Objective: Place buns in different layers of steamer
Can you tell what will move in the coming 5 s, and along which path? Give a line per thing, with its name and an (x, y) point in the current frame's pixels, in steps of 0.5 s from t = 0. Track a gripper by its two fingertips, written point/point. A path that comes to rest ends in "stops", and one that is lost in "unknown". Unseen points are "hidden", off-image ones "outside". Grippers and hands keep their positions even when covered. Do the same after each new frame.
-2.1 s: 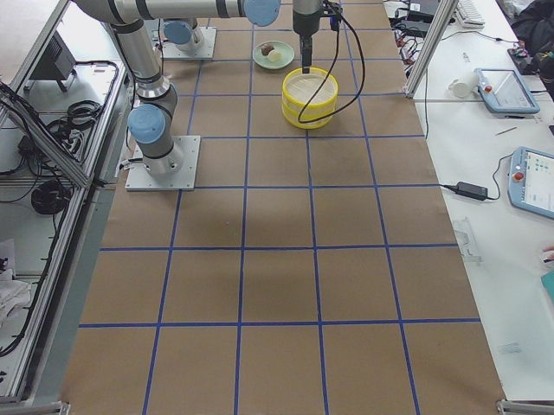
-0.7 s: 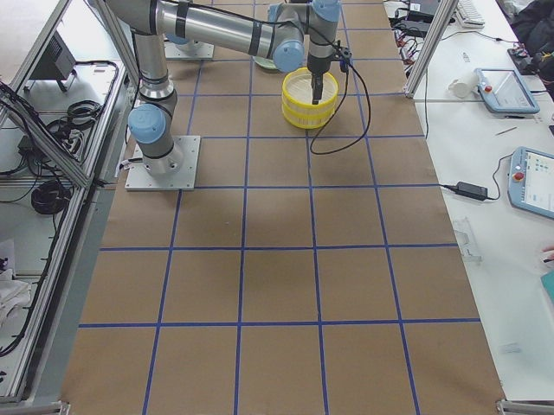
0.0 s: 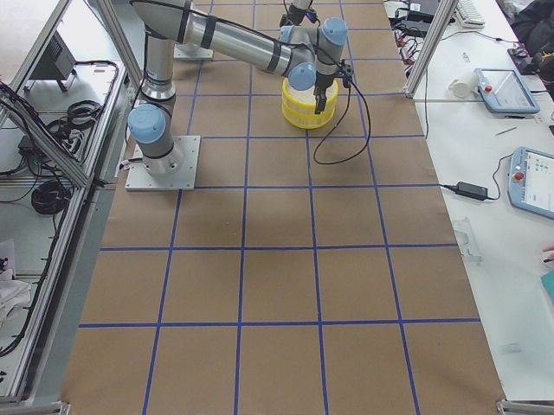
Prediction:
yellow upper steamer layer: (310, 91) (310, 91) (310, 91) (310, 91) (310, 91) (311, 91) (313, 92) (314, 90) (317, 88) (318, 101) (320, 122)
robot's left gripper: (281, 40)/(287, 49) (276, 43)/(282, 52) (275, 47)/(282, 56) (275, 48)/(281, 58) (275, 49)/(282, 58) (275, 50)/(282, 60) (277, 52)/(283, 60) (282, 52)/(283, 53) (288, 40)/(288, 41) (298, 34)/(298, 34) (310, 42)/(311, 42)
robot's right gripper: (316, 96)/(317, 113) (314, 100)/(315, 117) (315, 101)/(316, 118) (315, 105)/(316, 117) (315, 107)/(315, 116) (315, 109)/(315, 114) (315, 111)/(315, 112) (314, 106)/(314, 108) (316, 100)/(317, 101) (325, 129)/(325, 131) (328, 153)/(329, 155)

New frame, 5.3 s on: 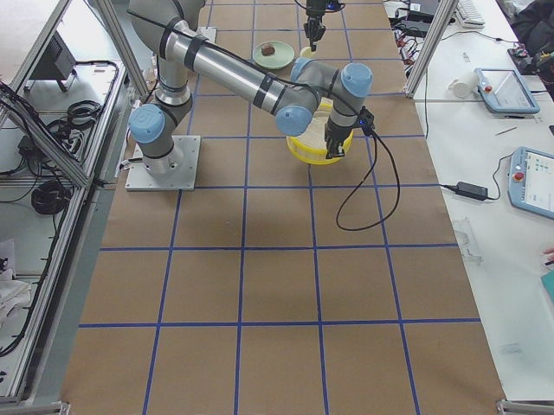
yellow upper steamer layer: (320, 136) (320, 137) (319, 138) (319, 138) (319, 138) (319, 137) (320, 135) (320, 128) (320, 107) (319, 99) (319, 91)
robot's left gripper: (313, 51)/(314, 52) (317, 67)/(318, 67) (319, 77)/(320, 77) (316, 78)/(323, 79) (309, 49)/(320, 55) (297, 26)/(305, 36) (283, 27)/(288, 40) (275, 31)/(279, 45) (273, 32)/(277, 46) (272, 35)/(276, 49) (271, 37)/(274, 51)
robot's right gripper: (328, 156)/(328, 158) (327, 157)/(328, 159) (327, 158)/(328, 160) (327, 158)/(328, 160) (327, 158)/(328, 160) (326, 157)/(327, 159) (326, 157)/(326, 159) (325, 152)/(326, 154) (327, 129)/(327, 131) (325, 108)/(325, 109) (321, 108)/(321, 109)

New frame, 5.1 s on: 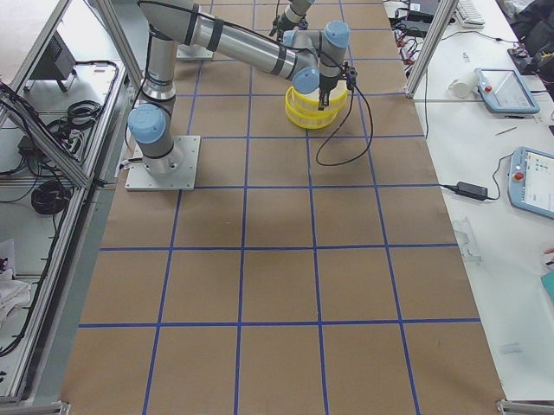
robot's left gripper: (271, 37)/(273, 51) (271, 38)/(273, 53) (270, 43)/(272, 53) (270, 42)/(271, 53) (268, 43)/(270, 54) (270, 47)/(270, 51) (280, 42)/(280, 44) (288, 33)/(288, 35) (291, 31)/(292, 33) (302, 36)/(302, 37) (313, 44)/(314, 45)
robot's right gripper: (320, 108)/(320, 110) (317, 109)/(317, 111) (316, 110)/(316, 112) (316, 110)/(316, 112) (315, 111)/(315, 112) (315, 111)/(315, 113) (315, 111)/(315, 113) (315, 108)/(315, 114) (322, 93)/(322, 110) (317, 84)/(318, 102) (306, 69)/(307, 87)

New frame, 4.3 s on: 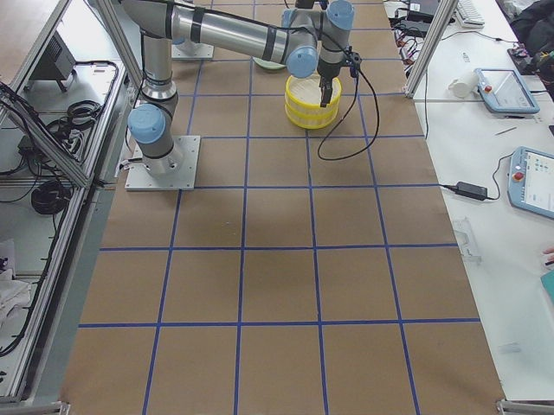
brown bun: hidden hidden hidden (320, 58) (319, 66) (317, 75) (316, 78) stops
robot's left gripper: (297, 33)/(298, 35) (308, 42)/(308, 43) (318, 44)/(319, 44) (321, 55)/(322, 55) (317, 67)/(319, 68) (312, 63)/(323, 67) (313, 62)/(324, 65) (313, 38)/(321, 45) (306, 8)/(313, 19) outside/(307, 3) outside
robot's right gripper: (322, 88)/(322, 106) (308, 74)/(309, 92) (304, 66)/(306, 84) (304, 66)/(306, 84) (304, 67)/(306, 85) (304, 68)/(306, 85) (304, 68)/(306, 86) (304, 68)/(306, 85) stops

